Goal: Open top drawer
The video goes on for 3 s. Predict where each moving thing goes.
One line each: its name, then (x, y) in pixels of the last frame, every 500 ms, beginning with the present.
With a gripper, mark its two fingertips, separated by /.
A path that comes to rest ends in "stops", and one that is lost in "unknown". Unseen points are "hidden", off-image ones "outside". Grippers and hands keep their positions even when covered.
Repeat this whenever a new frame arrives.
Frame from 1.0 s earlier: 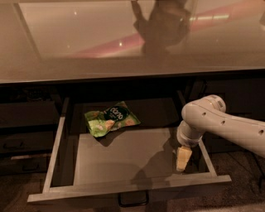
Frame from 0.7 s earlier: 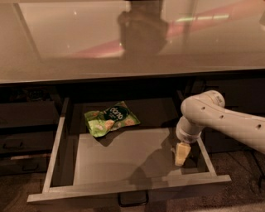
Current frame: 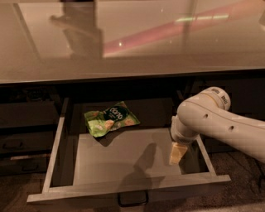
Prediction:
gray drawer with black handle: (128, 145) (128, 145) (128, 145) (128, 146) (128, 151) (129, 158) (129, 166)
green chip bag: (111, 119) (111, 119) (111, 119) (111, 120) (111, 124) (111, 131) (111, 137)
robot gripper: (173, 164)/(173, 121) (172, 171)/(171, 123) (170, 174)/(167, 125) (171, 179)/(169, 132) (172, 179)/(170, 132) (173, 177)/(172, 128) (174, 175)/(173, 124)

